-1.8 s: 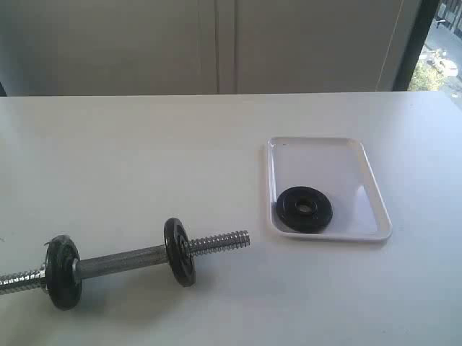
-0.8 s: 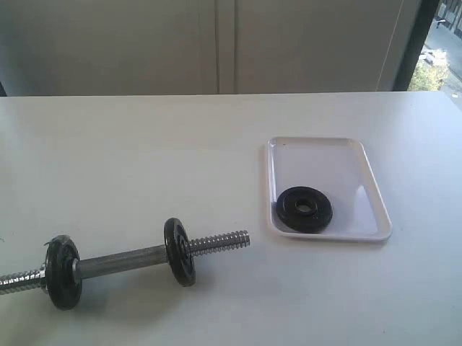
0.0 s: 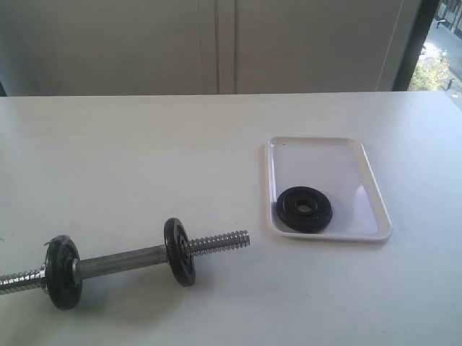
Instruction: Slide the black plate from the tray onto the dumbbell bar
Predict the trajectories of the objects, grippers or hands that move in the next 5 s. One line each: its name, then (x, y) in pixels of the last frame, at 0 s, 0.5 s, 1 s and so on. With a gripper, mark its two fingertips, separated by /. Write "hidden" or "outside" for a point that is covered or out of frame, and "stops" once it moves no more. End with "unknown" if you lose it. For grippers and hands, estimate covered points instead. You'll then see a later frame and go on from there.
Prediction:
robot's left gripper: outside outside outside outside outside outside (103, 233)/(105, 235) (112, 217)/(122, 258) (115, 207)/(129, 269) (123, 228)/(135, 287) (128, 235)/(142, 291)

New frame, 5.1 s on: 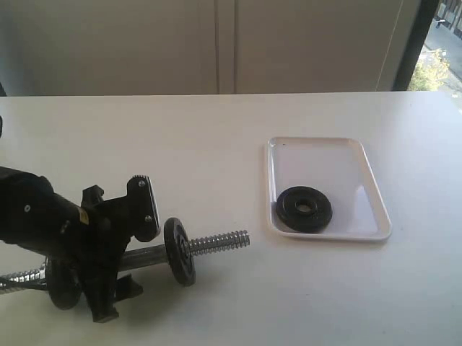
dumbbell with threaded bar: (121, 262) (121, 261) (121, 259) (121, 258) (114, 261) (106, 264) stops
robot's left gripper: (128, 237)/(142, 293) (130, 234)/(144, 289) (133, 245)/(141, 276) (134, 248)/(140, 273) (121, 258)/(127, 284) (120, 248)/(127, 275) stops
robot's right gripper: outside outside outside outside outside outside outside outside outside (353, 158)/(353, 158) (324, 191)/(329, 188)

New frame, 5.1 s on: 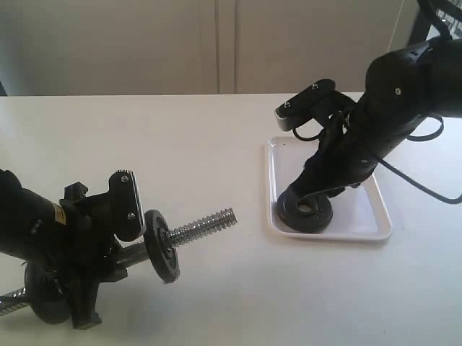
black weight plate: (304, 209) (304, 209) (304, 209) (304, 209) (304, 209) (304, 209) (304, 209) (304, 209) (304, 209) (304, 209) (309, 181)
robot's right gripper: (313, 196)/(330, 184) (289, 203)/(334, 177) (281, 198)/(327, 178) (281, 206)/(322, 183) (280, 216)/(322, 198) (280, 210)/(320, 190) (278, 215)/(325, 190) (278, 215)/(325, 190) (279, 227)/(325, 203) (282, 227)/(325, 206) (285, 202)/(333, 183)

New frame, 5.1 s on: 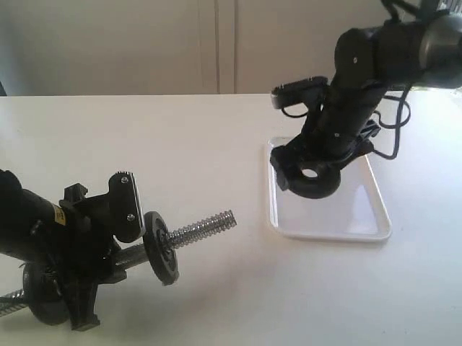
black weight plate: (310, 174) (253, 182) (242, 176) (230, 169) (226, 172) (233, 187) (239, 202) (241, 213) (237, 214) (234, 207) (230, 202)
robot's right gripper: (280, 187)/(330, 170) (224, 188)/(268, 178) (193, 154)/(228, 155) (186, 144)/(220, 155) (226, 167)/(258, 180) (220, 180)/(247, 207) (222, 200)/(249, 232) (214, 197)/(240, 231) (210, 198)/(238, 234) (207, 185)/(234, 223) (204, 186)/(231, 222)

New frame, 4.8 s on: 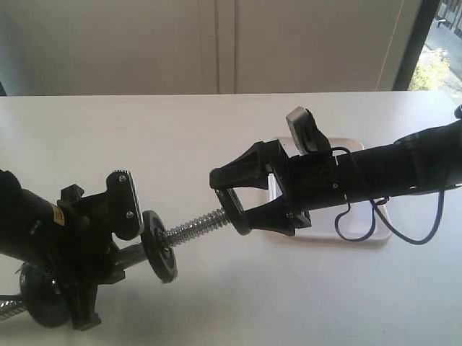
black weight plate: (231, 202) (228, 203) (227, 209) (223, 217) (219, 224) (209, 228) (195, 233) (181, 243) (175, 246) stops
robot's right gripper: (206, 184)/(233, 221) (202, 188)/(229, 221) (207, 192)/(234, 222) (210, 202)/(240, 228) (200, 206)/(225, 244) (186, 207)/(213, 246) (172, 213)/(201, 252) (153, 231)/(186, 261) (150, 232)/(185, 262) (145, 238)/(182, 268) (160, 239)/(194, 271)

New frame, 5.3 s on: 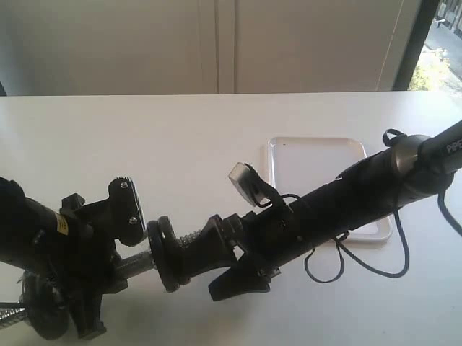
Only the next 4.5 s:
black weight plate: (174, 250) (174, 250) (177, 253) (179, 253) (179, 253) (177, 250) (173, 238) (171, 253) (172, 270) (172, 259)
dumbbell with threaded bar: (105, 276) (105, 276) (107, 278) (108, 278) (109, 277) (107, 274) (105, 260) (102, 264) (99, 277) (101, 268)
robot's left gripper: (119, 258)/(127, 284) (119, 258)/(127, 284) (120, 263)/(129, 288) (124, 261)/(132, 285) (123, 263)/(132, 288) (122, 264)/(131, 289) (128, 239)/(145, 274) (126, 254)/(145, 294) (123, 256)/(146, 299) (125, 253)/(148, 293)
robot's right gripper: (169, 274)/(205, 296) (183, 299)/(213, 314) (199, 307)/(199, 308) stops

